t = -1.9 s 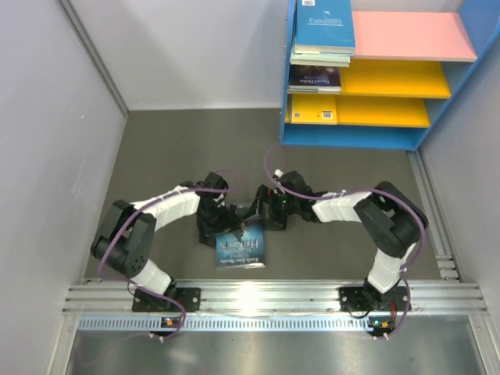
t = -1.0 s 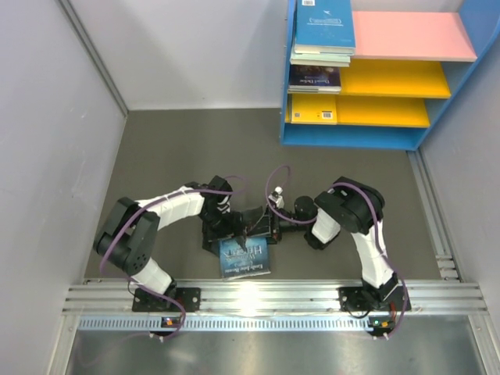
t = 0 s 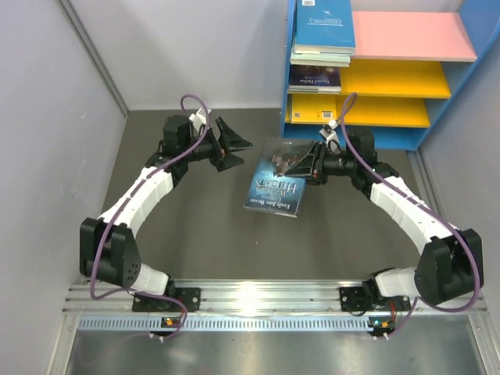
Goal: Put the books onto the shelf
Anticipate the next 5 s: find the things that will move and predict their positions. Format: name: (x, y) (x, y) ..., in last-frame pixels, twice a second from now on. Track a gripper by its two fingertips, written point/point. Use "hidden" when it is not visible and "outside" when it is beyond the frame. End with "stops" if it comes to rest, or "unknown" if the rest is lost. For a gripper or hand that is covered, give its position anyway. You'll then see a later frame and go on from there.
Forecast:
dark blue Wuthering Heights book: (279, 177) (279, 160) (279, 145) (273, 120) (268, 120) (263, 124) (268, 128) (281, 104) (330, 21) (340, 6) (339, 3)
robot's left gripper: (244, 160)/(253, 145) (272, 156)/(275, 145) (280, 142)/(280, 139) (270, 117)/(271, 114) (266, 118)/(267, 115) (260, 125)/(261, 120) (255, 137)/(261, 127) (219, 143)/(229, 129) (211, 148)/(223, 132) stops
robot's right gripper: (285, 174)/(287, 176) (286, 156)/(286, 159) (288, 138)/(286, 148) (293, 142)/(290, 157) (297, 141)/(296, 149) (295, 145)/(295, 146) (302, 140)/(303, 142) (318, 119)/(319, 121) (373, 37)/(372, 39) (394, 12)/(393, 14) (341, 24)/(341, 27)

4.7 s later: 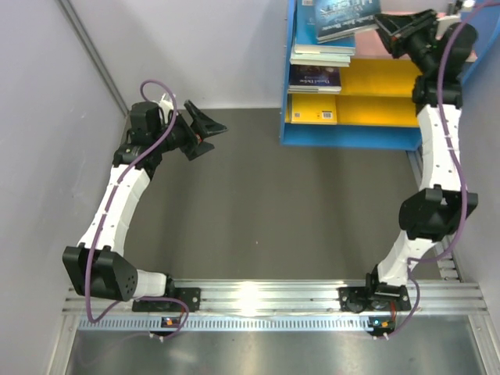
dark blue Wuthering Heights book: (344, 2) (334, 4) (325, 6) (324, 10) (327, 13) (329, 16) (327, 15) (324, 13) stops
robot's left gripper: (213, 145)/(226, 128) (211, 148)/(224, 130) (211, 149)/(224, 132) (211, 149)/(223, 132) (211, 148)/(224, 130) (212, 148)/(225, 129) (214, 144)/(226, 126) (211, 143)/(223, 124) (209, 139)/(221, 119) (201, 147)/(217, 130) (161, 204)/(184, 195)
robot's right gripper: (372, 17)/(372, 20) (342, 22)/(343, 28) (338, 18)/(344, 38) (330, 37)/(336, 57) (355, 49)/(359, 61) (402, 17)/(402, 17) (349, 30)/(349, 30) (352, 19)/(353, 20) (390, 31)/(398, 38) (366, 82)/(387, 95) (338, 159)/(359, 166)

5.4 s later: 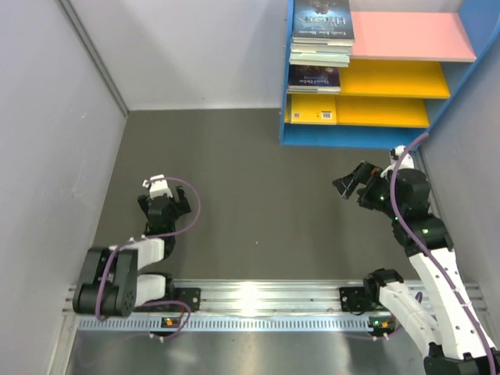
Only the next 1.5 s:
robot's left gripper: (157, 203)/(181, 197) (160, 186)/(184, 181) stops
robot's right gripper: (335, 181)/(357, 189) (350, 181)/(377, 190) (352, 187)/(379, 191) (351, 175)/(377, 177)

